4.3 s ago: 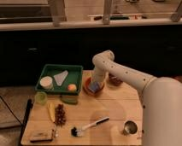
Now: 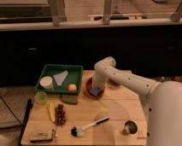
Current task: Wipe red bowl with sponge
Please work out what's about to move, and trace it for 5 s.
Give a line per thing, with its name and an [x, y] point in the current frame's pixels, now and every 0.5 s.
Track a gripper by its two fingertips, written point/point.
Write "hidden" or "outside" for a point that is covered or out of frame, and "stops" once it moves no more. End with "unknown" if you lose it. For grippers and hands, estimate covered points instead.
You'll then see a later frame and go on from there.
blue sponge: [95, 91] [96, 88] [94, 85] [95, 84] [96, 84] [96, 83] [92, 82] [93, 85] [95, 84] [94, 81] [91, 85]
robot's right gripper: [96, 89]/[95, 89] [96, 86]/[95, 86] [95, 82]/[94, 82] [91, 82]/[90, 82] [96, 86]/[95, 85] [97, 81]/[96, 81] [92, 80]/[91, 80] [92, 84]/[91, 84] [98, 82]/[97, 82] [94, 79]/[93, 79] [90, 84]/[89, 84]

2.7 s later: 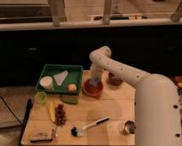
blue sponge: [94, 81] [90, 83] [95, 87] [95, 82] [92, 83] [93, 85] [100, 86] [98, 84] [99, 86] [100, 88] [98, 87]
robot's right gripper: [95, 80]/[94, 79] [91, 81]/[90, 81] [95, 84]/[94, 84] [98, 80]/[96, 80] [91, 81]/[90, 81] [91, 86]/[90, 86] [99, 84]/[98, 84] [94, 81]/[93, 81] [91, 85]/[90, 85] [98, 87]/[96, 88] [102, 84]/[101, 84]

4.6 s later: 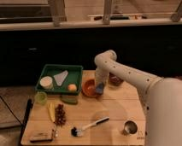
blue sponge: [100, 88] [97, 87] [96, 86] [96, 86] stops
robot's right gripper: [100, 87]/[98, 87] [100, 84]/[99, 84] [96, 84]/[95, 84] [96, 86]/[95, 86] stops

